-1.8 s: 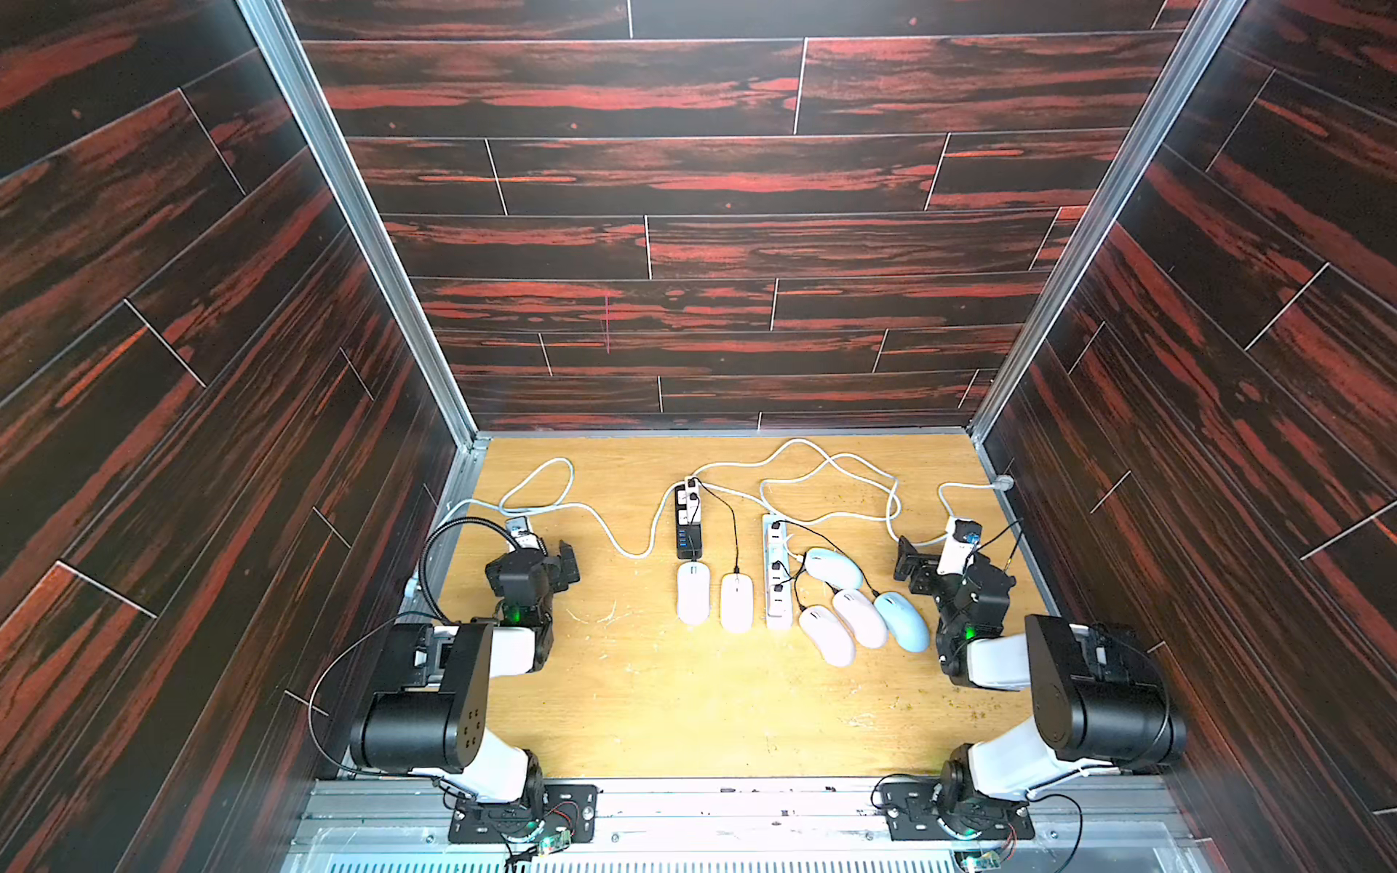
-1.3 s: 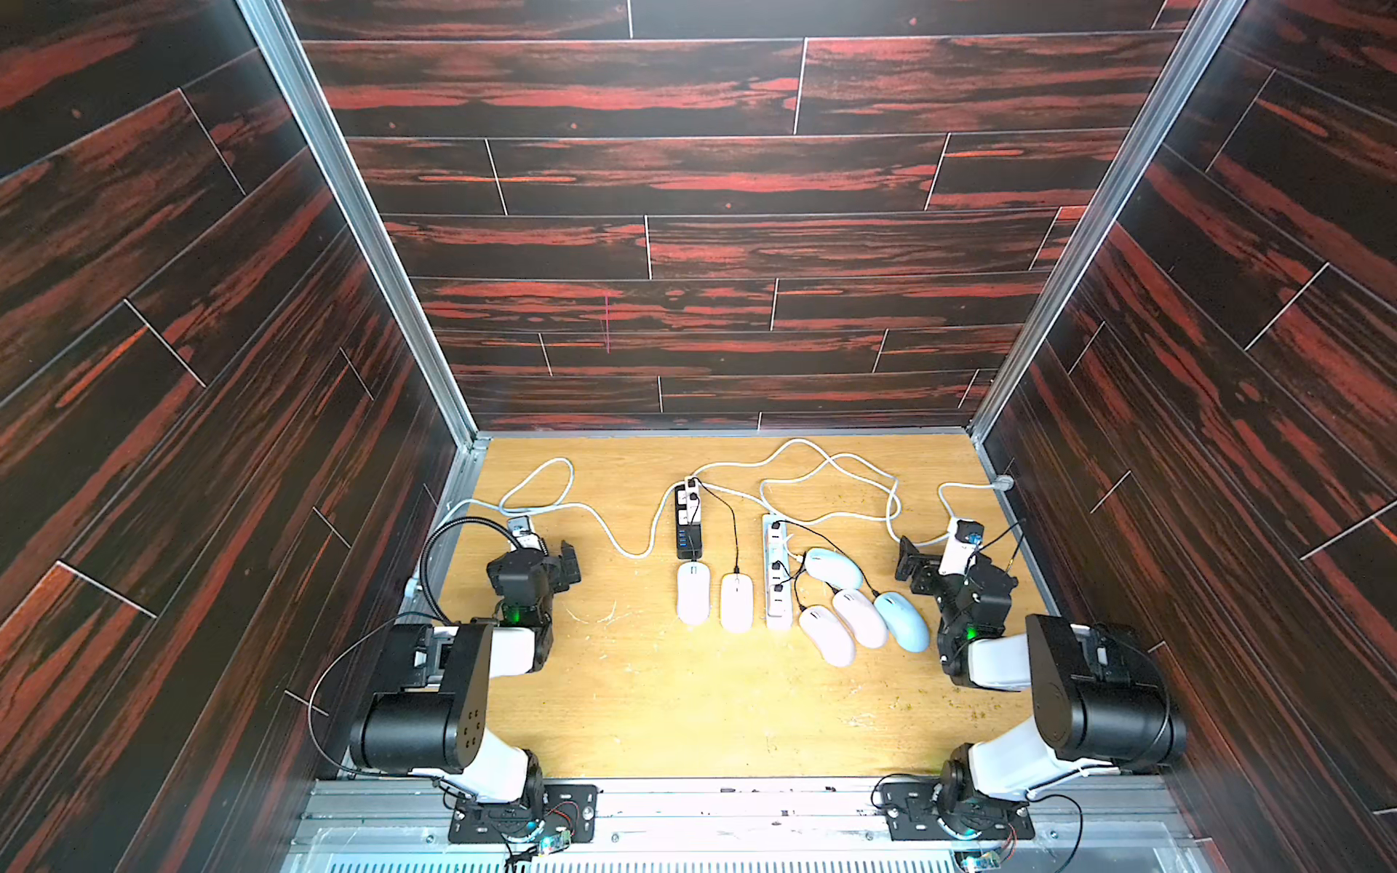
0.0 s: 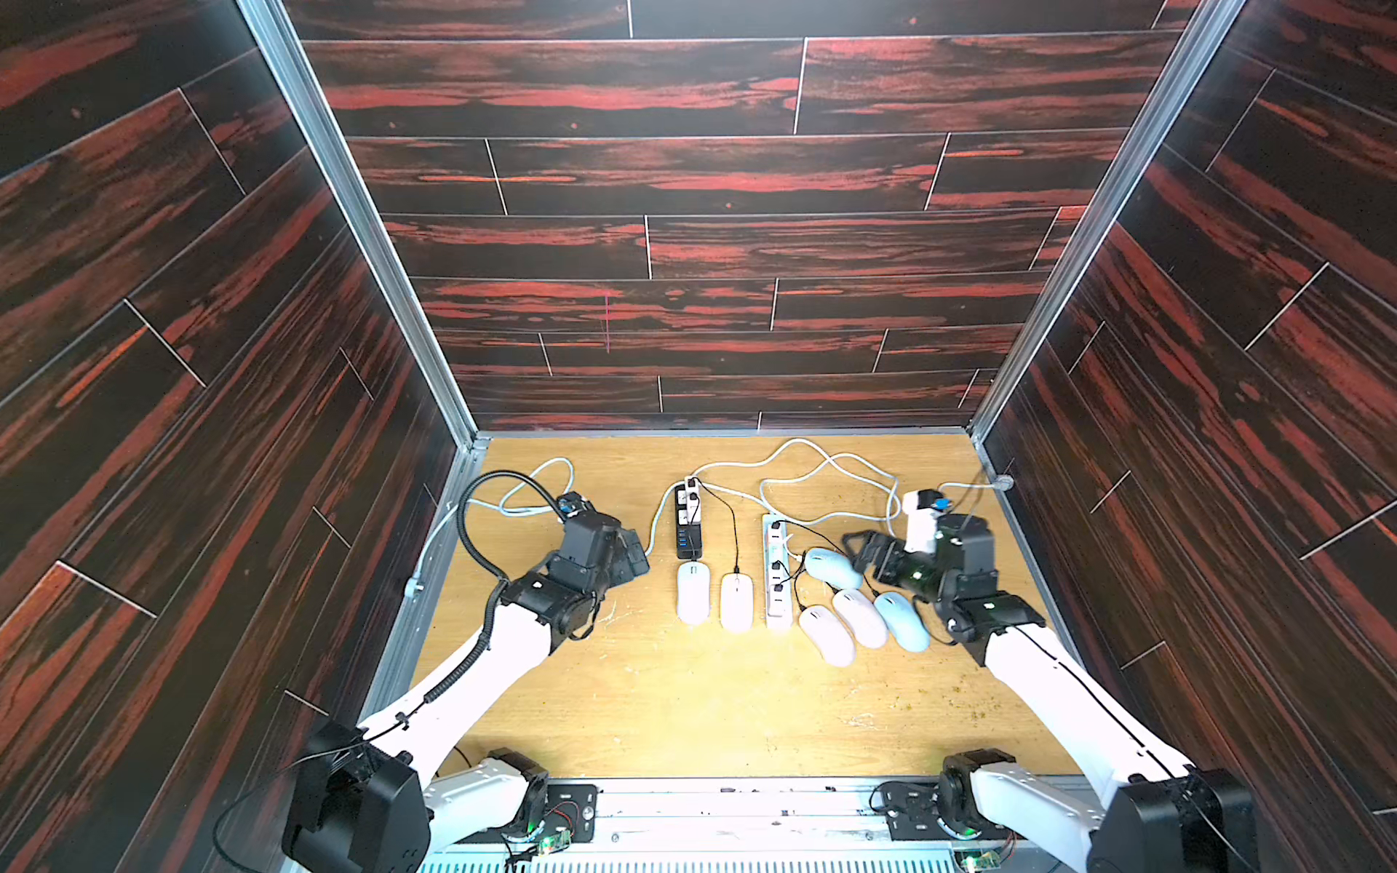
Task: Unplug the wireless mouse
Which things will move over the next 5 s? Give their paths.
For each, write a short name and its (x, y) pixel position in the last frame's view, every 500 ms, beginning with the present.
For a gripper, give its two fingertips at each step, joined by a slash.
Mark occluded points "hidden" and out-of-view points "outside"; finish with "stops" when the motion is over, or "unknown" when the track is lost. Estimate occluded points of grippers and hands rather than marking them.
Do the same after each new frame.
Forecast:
pale blue wireless mouse: (694, 591) (694, 591) (694, 591) (694, 591) (694, 591) (695, 593) (696, 591) (707, 585) (720, 587) stops
robot's left gripper: (582, 562)/(635, 544) (595, 579)/(645, 558) (575, 589)/(622, 563) (560, 603)/(603, 571) (555, 606)/(598, 574) (555, 607)/(598, 575) (560, 599)/(602, 568) (588, 565)/(624, 535) (637, 548)/(664, 521) (677, 545)/(697, 525) (695, 546)/(705, 535)
robot's right gripper: (850, 535)/(892, 547) (757, 579)/(799, 575) (714, 560)/(746, 561) (681, 556)/(717, 559) (669, 570)/(711, 571) (678, 578)/(712, 580) (680, 577)/(709, 578) (686, 571)/(713, 567) (703, 578)/(724, 571) stops

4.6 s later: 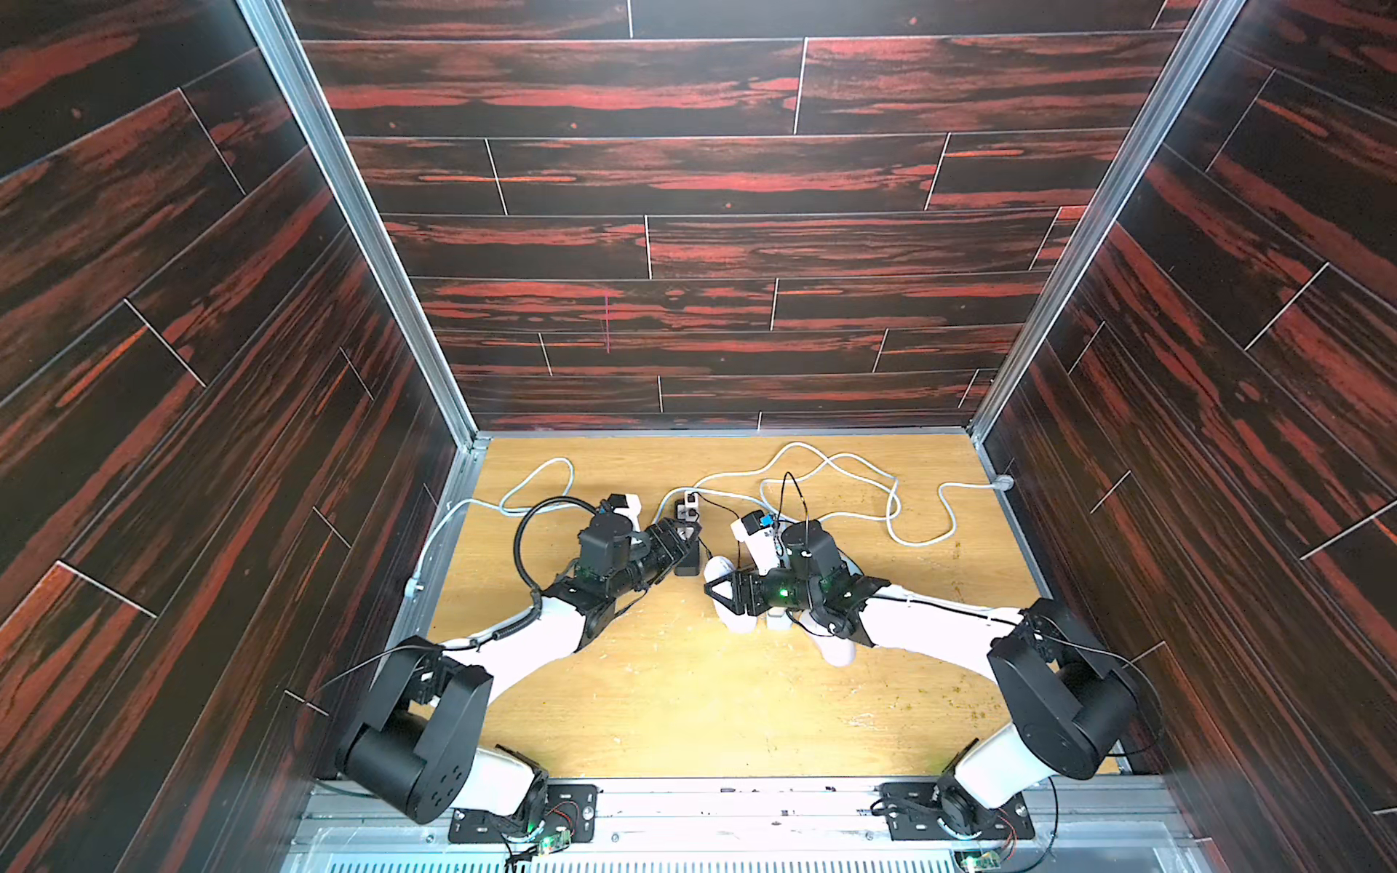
pale blue wireless mouse: (725, 589) (725, 589) (725, 590) (726, 597) (726, 606) (725, 611) (723, 616) (721, 623) (718, 629) (716, 634) (710, 640)
short black USB cable: (703, 541) (703, 541) (703, 542) (704, 547) (706, 553) (708, 556) (709, 559) (708, 565) (706, 570) (705, 575) (703, 581)
robot's left gripper: (682, 547)/(701, 528) (696, 545)/(705, 535) (701, 531)/(703, 529) (703, 535)/(704, 534) (705, 542)/(707, 541) (707, 543)/(708, 542) (709, 546)/(710, 546) (709, 553)/(710, 552) (708, 562)/(709, 561) stops
robot's right gripper: (705, 582)/(725, 572) (705, 582)/(724, 572) (705, 583)/(724, 574) (706, 590)/(726, 581) (705, 599)/(727, 590) (706, 600)/(729, 594) (706, 604)/(731, 599) (701, 612)/(726, 607) (697, 622)/(722, 617) (695, 625)/(721, 620) (690, 635)/(718, 628)

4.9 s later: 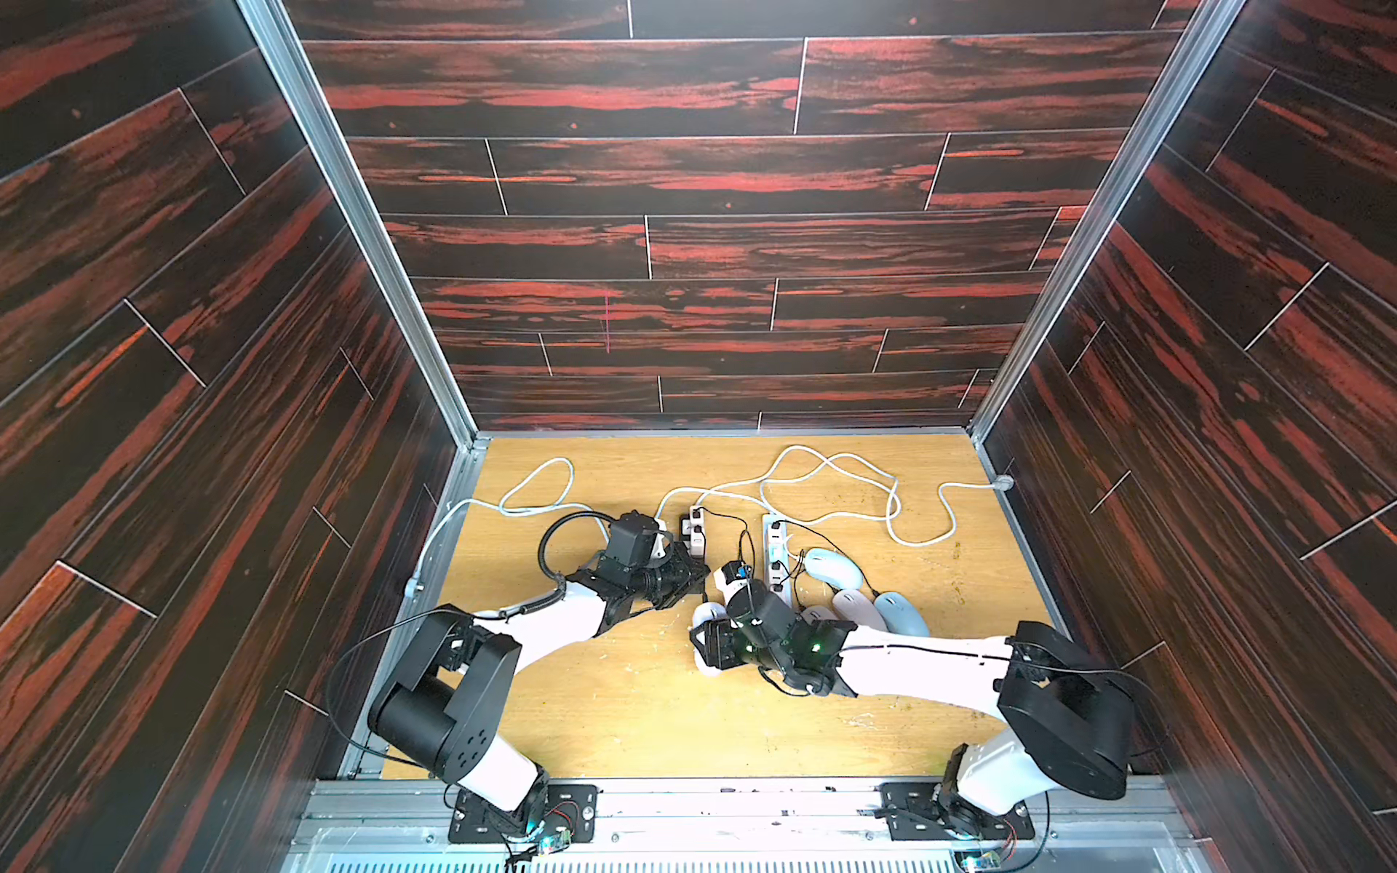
pale blue wireless mouse: (709, 639) (712, 643) (714, 646) (726, 696) (697, 675) (655, 673) (611, 707) (574, 704) (557, 703) stops
robot's left gripper: (706, 568)/(706, 567) (705, 572)/(706, 571) (705, 575)/(706, 574) (679, 525)/(680, 524) (667, 544)/(685, 526) (542, 536)/(583, 498) (517, 572)/(563, 534) (516, 585)/(563, 548) (510, 593)/(561, 558) (567, 589)/(619, 567) (614, 571)/(653, 544)
robot's right gripper: (688, 634)/(716, 628) (689, 638)/(716, 634) (694, 643)/(722, 635) (704, 704)/(731, 697) (685, 669)/(714, 662) (613, 641)/(643, 639) (578, 694)/(609, 691) (537, 692)/(573, 691) (562, 684)/(600, 680) (674, 602)/(709, 601) (699, 538)/(721, 539)

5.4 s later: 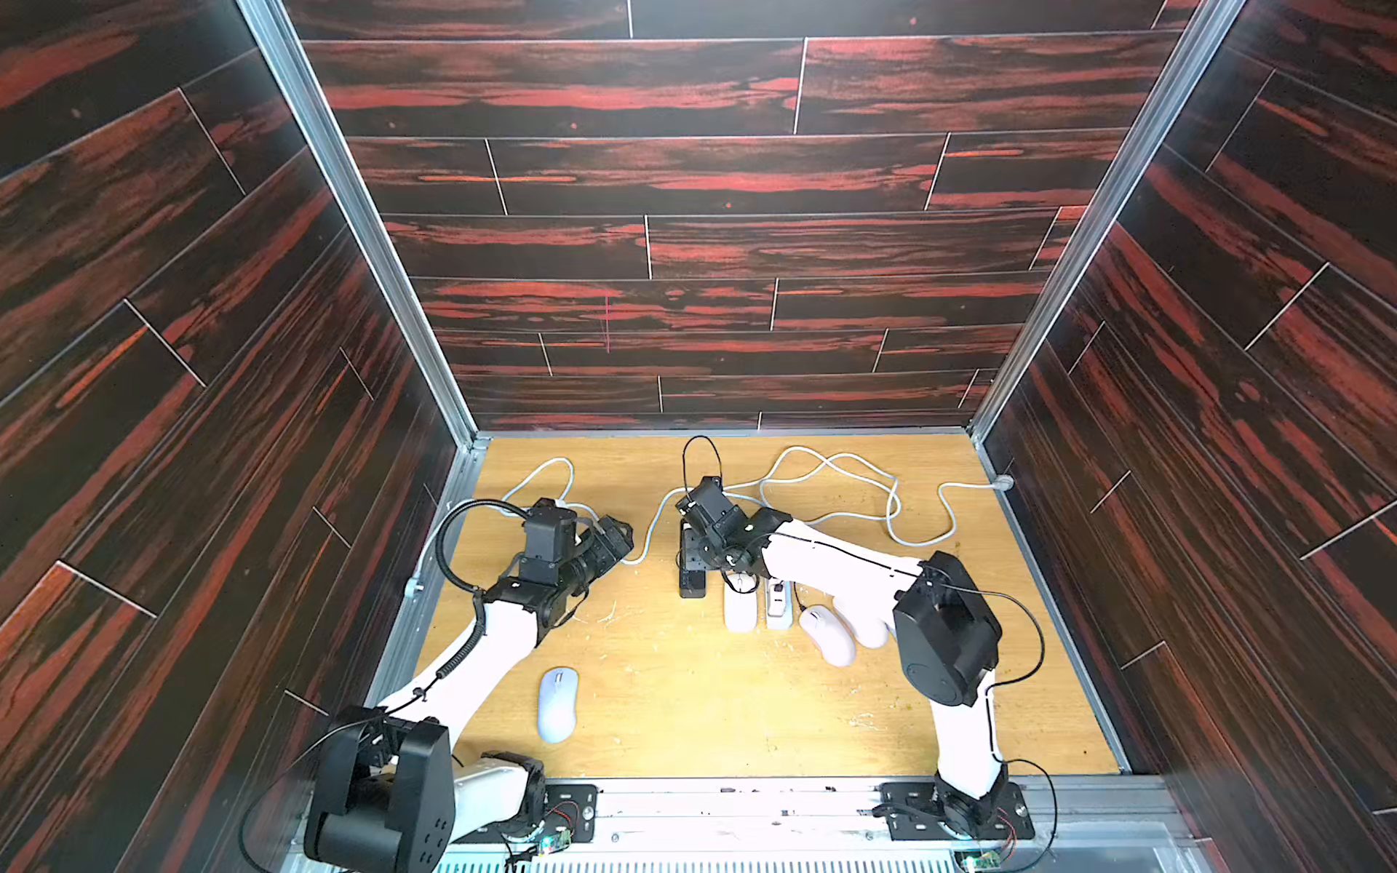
robot's left gripper: (597, 561)/(631, 530) (597, 561)/(632, 530) (601, 564)/(637, 535) (598, 569)/(635, 540) (595, 568)/(632, 541) (598, 571)/(634, 543) (637, 593)/(665, 575) (655, 591)/(680, 572) (673, 580)/(689, 567) stops

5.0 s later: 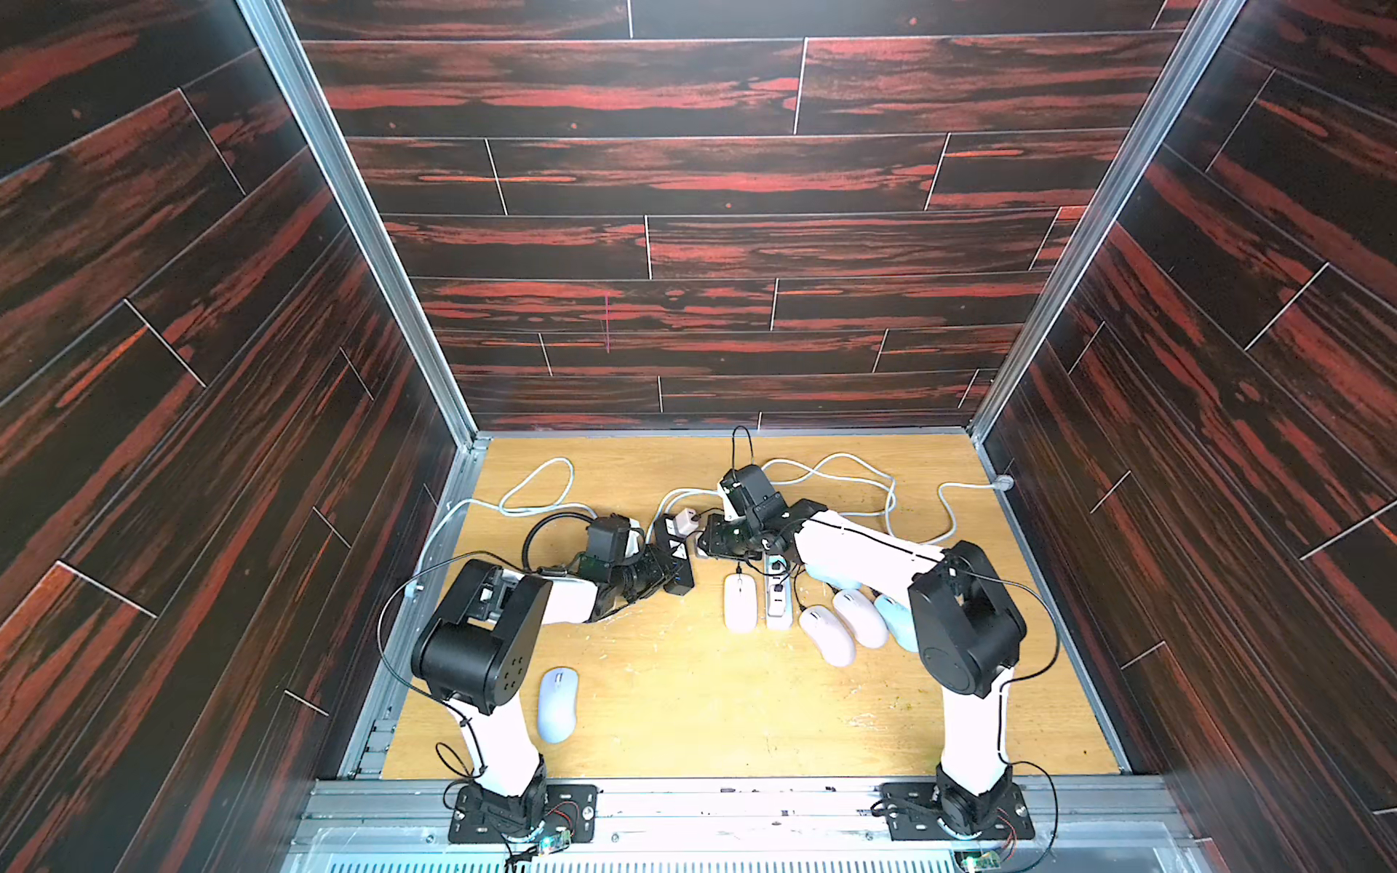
pink USB charger: (703, 543) (719, 535) (740, 503) (752, 471) (745, 476) (738, 480) (731, 482) (730, 487) (735, 495) (740, 502) (738, 510)
short black USB cable: (694, 548) (705, 536) (723, 505) (733, 480) (732, 497) (731, 513) (731, 514) (734, 513) (743, 516) (753, 522) (759, 525)
robot's left gripper: (670, 573)/(680, 565) (655, 578)/(679, 561) (620, 551)/(665, 535) (613, 460)/(665, 471) (675, 443)/(715, 494) (711, 460)/(735, 509) (727, 470)/(744, 506) (729, 474)/(743, 507) (734, 483)/(748, 516) (734, 486)/(747, 519) (740, 494)/(750, 527)
robot's right gripper: (699, 534)/(711, 536) (713, 528)/(725, 528) (745, 506)/(758, 503) (765, 457)/(779, 450) (776, 473)/(788, 460) (749, 491)/(757, 478) (738, 493)/(745, 481) (738, 496)/(746, 483) (773, 500)/(783, 477) (797, 510)/(804, 484) (769, 502)/(775, 483)

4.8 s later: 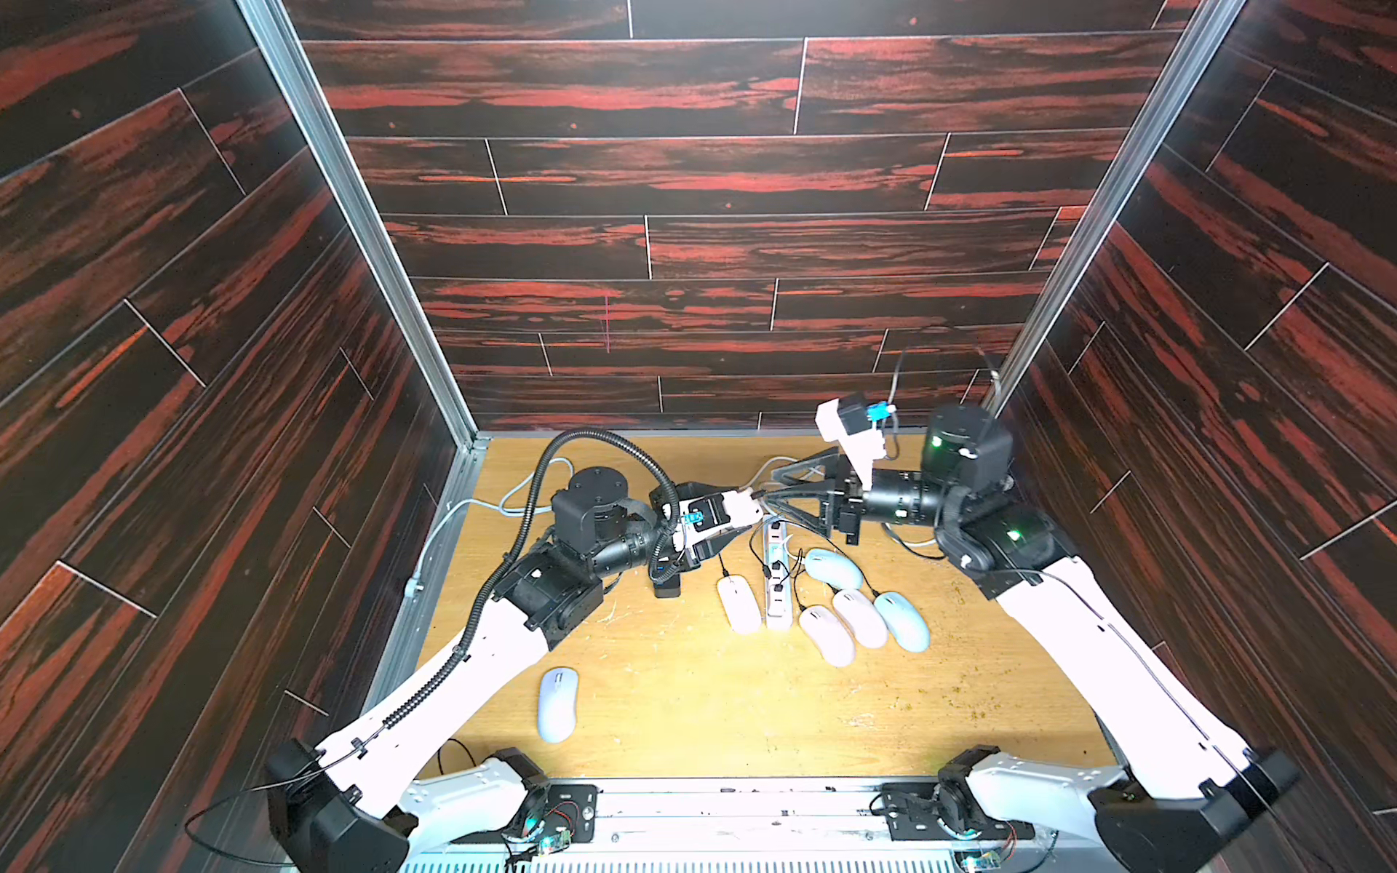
pink USB charger: (740, 506) (736, 516) (731, 525) (727, 535) (679, 552) hidden hidden hidden (560, 634) stops
short black USB cable: (755, 524) (764, 527) (773, 530) (781, 533) (766, 526) (757, 522) (755, 526) (748, 536) (704, 576) (624, 651) (588, 669)
robot's left gripper: (738, 492)/(749, 526) (741, 496)/(751, 530) (741, 498)/(750, 532) (723, 523)/(732, 555) (665, 545)/(687, 563) (571, 597)/(597, 588) (546, 633)/(568, 618) (540, 650)/(578, 620) (517, 588)/(566, 550) (495, 564)/(549, 525) (504, 560)/(558, 523)
robot's right gripper: (778, 496)/(785, 473) (764, 502)/(768, 490) (762, 499)/(764, 494) (798, 501)/(800, 495) (782, 489)/(787, 485) (777, 482)/(782, 479) (773, 488)/(778, 486) (772, 494)/(777, 492) (710, 536)/(715, 533) (619, 613)/(622, 610) (585, 638)/(588, 638)

